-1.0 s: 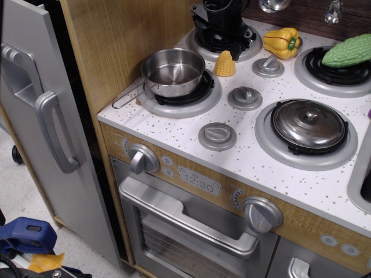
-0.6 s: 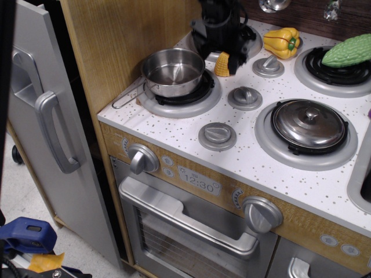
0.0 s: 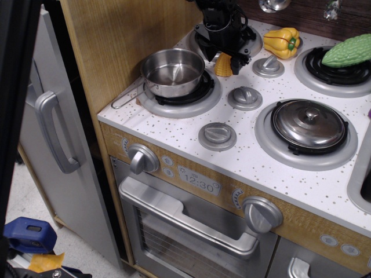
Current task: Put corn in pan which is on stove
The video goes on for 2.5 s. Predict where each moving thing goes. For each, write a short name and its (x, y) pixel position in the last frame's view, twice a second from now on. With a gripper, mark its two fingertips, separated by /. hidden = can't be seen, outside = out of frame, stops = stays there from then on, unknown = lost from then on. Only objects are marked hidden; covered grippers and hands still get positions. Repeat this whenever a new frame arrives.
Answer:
yellow toy corn piece: (224, 64) (225, 62) (223, 50) (198, 20) (176, 30) (158, 42)
black robot gripper: (209, 61)/(236, 74) (215, 61)/(234, 71) (214, 49)/(230, 60) (189, 19)/(207, 31) (165, 30)/(187, 39) (147, 42)/(168, 52)

